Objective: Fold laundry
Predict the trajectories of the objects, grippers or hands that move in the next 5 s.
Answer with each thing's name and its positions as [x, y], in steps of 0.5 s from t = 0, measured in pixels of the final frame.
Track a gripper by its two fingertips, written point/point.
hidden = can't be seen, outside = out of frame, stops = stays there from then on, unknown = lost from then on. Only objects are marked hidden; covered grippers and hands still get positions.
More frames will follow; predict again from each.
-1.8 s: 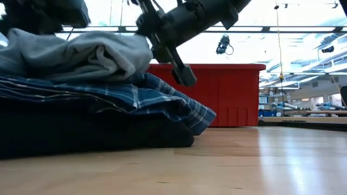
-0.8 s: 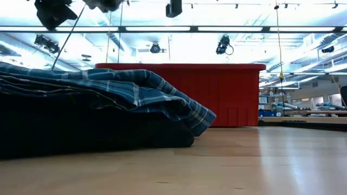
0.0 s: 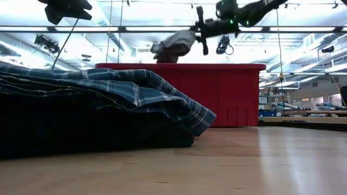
robot's left gripper: [92, 18]/[92, 10] [95, 25]/[98, 19] [95, 25]/[98, 18] [95, 25]/[98, 18] [95, 25]/[97, 17] [94, 25]/[95, 16] [94, 25]/[95, 16] [92, 24]/[93, 14] [69, 7]/outside [24, 59]/[3, 36] [37, 66]/[28, 45]
robot's right gripper: [181, 34]/[181, 37] [179, 80]/[180, 83] [180, 80]/[182, 92] [192, 88]/[197, 95] [196, 77]/[202, 82] [197, 77]/[203, 83] [197, 80]/[207, 88] [168, 50]/[176, 66] outside/[150, 17] outside/[144, 8] outside/[156, 41]

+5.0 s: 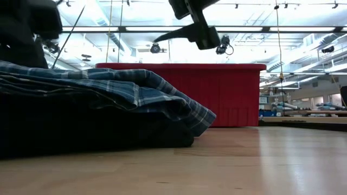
blue plaid garment: [98, 93] [98, 93] [98, 93] [98, 93] [98, 93] [98, 93] [98, 93] [95, 89] [90, 79] [87, 74] [85, 73]
black garment: [87, 126] [87, 126] [87, 126] [87, 126] [87, 126] [87, 126] [87, 126] [87, 127] [89, 129] [88, 134] [85, 140]
robot's left gripper: [37, 66]/[28, 45] [62, 88]/[65, 73] [79, 57]/[79, 36] [75, 4]/outside [65, 73]/[60, 58] [59, 100]/[60, 91] [81, 95]/[82, 73] [73, 118]/[75, 92] [88, 81]/[89, 43] [91, 53]/[89, 12] [88, 69]/[85, 32]
robot's right gripper: outside/[156, 41] [137, 17]/[159, 60] outside/[125, 44] outside/[118, 46] outside/[115, 45] outside/[118, 53] [93, 4]/[116, 58] [112, 40]/[134, 79] [138, 87]/[155, 102] [134, 82]/[154, 98] [133, 64]/[154, 84]

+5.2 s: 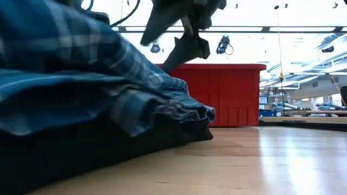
blue plaid garment: [84, 73] [86, 62] [87, 50] [95, 58] [104, 72] [103, 74] [108, 78] [107, 94] [104, 99] stops
black garment: [84, 142] [88, 136] [91, 130] [107, 128] [125, 127] [125, 127] [125, 127] [124, 132] [117, 131] stops
robot's left gripper: [76, 63]/[71, 24] [19, 59]/outside outside [11, 58]/outside outside outside [90, 60]/[83, 48] [78, 91]/[73, 83] [56, 87]/[48, 75] [79, 32]/[55, 13] [77, 69]/[41, 66]
robot's right gripper: [145, 47]/[163, 72] [213, 58]/[216, 87] [160, 112]/[175, 115] [161, 104]/[172, 106] [170, 21]/[187, 52] outside/[162, 54] outside/[162, 59] [188, 113]/[203, 119] [199, 97]/[205, 103] [163, 34]/[192, 66] [182, 36]/[214, 63]

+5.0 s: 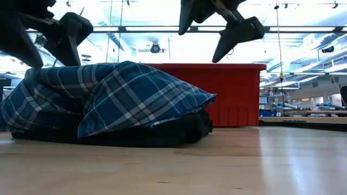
blue plaid garment: [106, 99] [108, 100] [111, 92] [116, 78] [120, 68] [122, 67] [120, 65] [111, 64] [103, 60] [101, 48] [116, 39]
robot's left gripper: [77, 69]/[41, 66] [104, 84]/[76, 102] [96, 86]/[92, 88] [104, 62]/[103, 61] [103, 56]/[102, 56] [116, 48]/[116, 47] [113, 48]/[113, 47] [113, 45]/[113, 44] [105, 38]/[104, 37] [92, 13]/outside outside
robot's right gripper: [182, 36]/[214, 63] [179, 40]/[211, 65] [171, 4]/[203, 40] outside outside/[156, 19] outside/[146, 15] [156, 68]/[173, 66] [135, 51]/[155, 54] [146, 72]/[148, 72] [136, 23]/[137, 26] outside

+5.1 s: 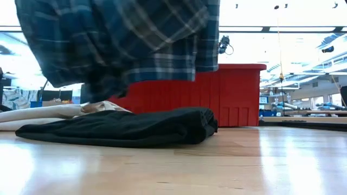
blue plaid garment: [119, 37] [140, 33] [158, 34] [173, 48] [182, 62] hidden hidden hidden hidden hidden hidden
robot's right gripper: outside [174, 12]/[174, 15] [176, 22]/[177, 23] [189, 43]/[190, 43] [195, 69]/[196, 70] [203, 75]/[204, 77] [204, 77]/[209, 83] [212, 64]/[220, 70] [188, 48]/[194, 55] [180, 75]/[187, 79] [178, 68]/[184, 73]

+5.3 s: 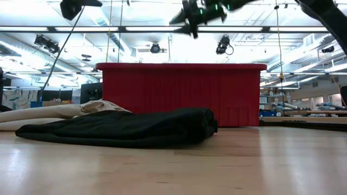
robot's left gripper: [103, 5]/outside [93, 19]/[89, 7] [90, 24]/[80, 10] [80, 35]/[70, 16] [56, 49]/[44, 29] [67, 90]/[61, 77] [26, 119]/[34, 107] [22, 129]/[39, 112] [43, 135]/[60, 121] [67, 137]/[84, 120] [99, 113]/[110, 86]
robot's right gripper: [170, 25]/[173, 32] outside/[164, 16] outside outside/[166, 1] [185, 38]/[201, 62] [193, 84]/[207, 98] [173, 81]/[187, 96] [162, 75]/[175, 92] [164, 93]/[177, 108] [167, 104]/[180, 118] [164, 106]/[176, 119]

